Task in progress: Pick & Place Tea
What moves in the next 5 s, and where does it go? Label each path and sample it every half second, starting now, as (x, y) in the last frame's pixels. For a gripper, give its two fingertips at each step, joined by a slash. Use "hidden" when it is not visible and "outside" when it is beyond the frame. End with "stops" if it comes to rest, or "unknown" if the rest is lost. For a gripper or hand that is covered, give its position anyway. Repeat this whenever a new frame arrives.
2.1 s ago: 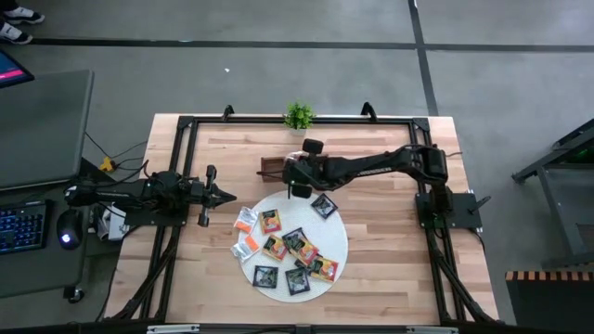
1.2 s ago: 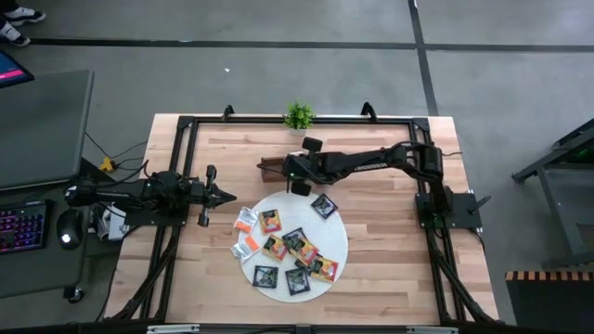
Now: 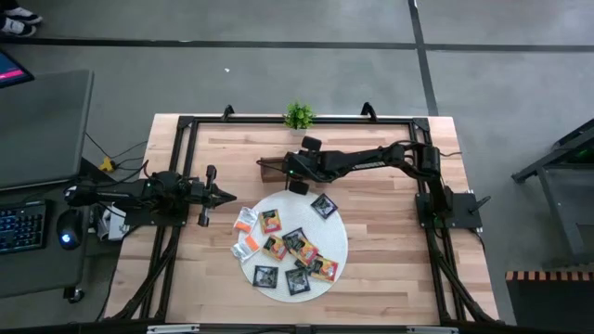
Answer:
robot's right gripper: (296, 164)/(297, 159) (296, 159)/(300, 149) (302, 175)/(306, 163) (304, 225)/(304, 215) (317, 248)/(316, 237) (318, 259)/(320, 250) (310, 252)/(315, 245) (307, 254)/(312, 247) (307, 253)/(312, 246) (307, 250)/(312, 243) (308, 245)/(314, 238)

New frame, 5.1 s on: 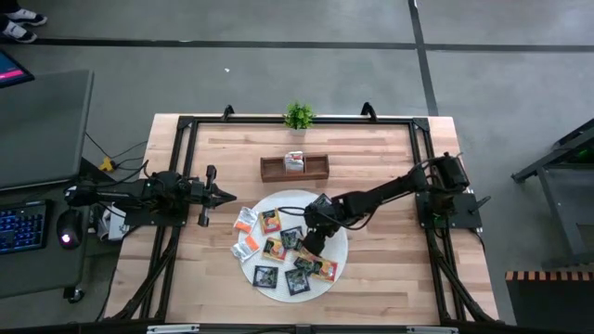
yellow and red tea packet: (308, 251) (307, 251) (304, 254) (302, 257) (300, 260) (298, 264) (296, 264) (292, 262) (286, 253) (283, 248) (283, 246)
black tea packet: (297, 281) (297, 281) (297, 281) (295, 283) (292, 286) (290, 289) stops
robot's right gripper: (309, 244)/(314, 237) (308, 248)/(313, 240) (304, 252)/(309, 245) (305, 251)/(310, 244) (304, 259)/(308, 252) (304, 265)/(306, 260) (304, 263)/(305, 262) (300, 259)/(300, 259) (287, 247)/(287, 247) (290, 239)/(290, 239) (288, 251)/(287, 243)

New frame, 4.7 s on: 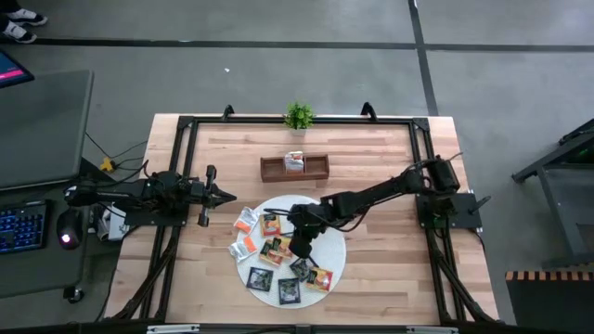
robot's right gripper: (292, 242)/(292, 241) (286, 246)/(284, 234) (280, 250)/(277, 236) (283, 253)/(280, 240) (282, 252)/(280, 244) (282, 246)/(282, 246) (275, 213)/(275, 212) (296, 174)/(296, 173) (314, 167)/(315, 167) (317, 159)/(317, 159) (315, 161)/(318, 160)

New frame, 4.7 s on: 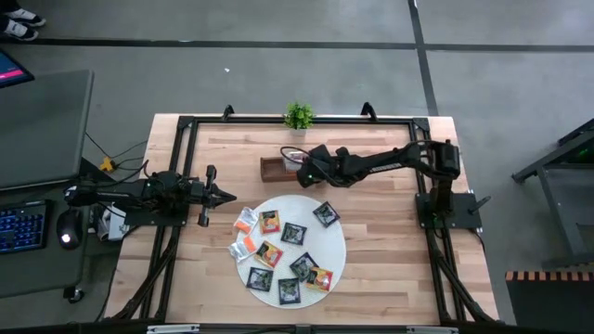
robot's right gripper: (316, 161)/(316, 161) (315, 162)/(320, 159) (312, 162)/(319, 157) (306, 183)/(311, 174) (313, 234)/(317, 224) (331, 270)/(334, 260) (326, 287)/(330, 278) (323, 285)/(327, 276) (322, 283)/(324, 272) (319, 288)/(321, 277) (316, 294)/(318, 284)

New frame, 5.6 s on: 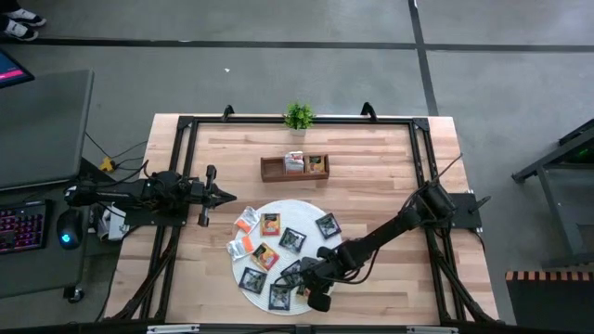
round white placemat: (287, 257) (288, 249) (290, 243) stops
black tea packet: (328, 225) (323, 213) (320, 204) (320, 205) (318, 205) (317, 206) (317, 206) (317, 203) stops
black tea packet: (292, 240) (291, 232) (291, 226) stops
black tea packet: (294, 274) (299, 263) (303, 255) stops
black tea packet: (252, 280) (259, 277) (264, 275) stops
black tea packet: (279, 297) (289, 288) (295, 282) (294, 282) (292, 283) (290, 284) (290, 284) (291, 282) stops
robot's right gripper: (317, 285)/(318, 284) (321, 264)/(321, 264) (323, 255)/(323, 255) (323, 263)/(324, 256) (321, 272)/(323, 258) (318, 271)/(321, 261) (320, 268)/(320, 267) (315, 252)/(315, 252) (303, 211)/(303, 211) (307, 171)/(308, 171) (312, 161)/(312, 161)

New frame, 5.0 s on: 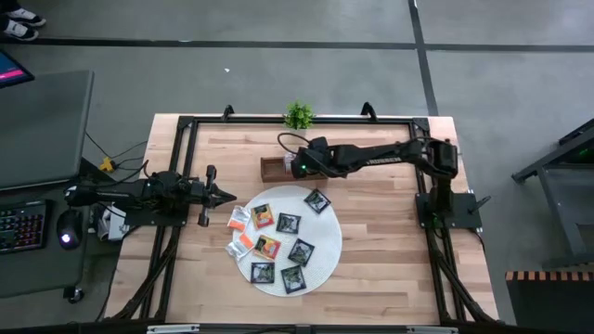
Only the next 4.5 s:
robot's right gripper: (313, 161)/(313, 161) (314, 163)/(314, 163) (313, 164)/(313, 164) (311, 164)/(315, 163) (309, 162)/(316, 161) (311, 161)/(318, 159) (310, 159)/(318, 157) (307, 181)/(313, 175) (317, 222)/(318, 213) (322, 231)/(325, 223)

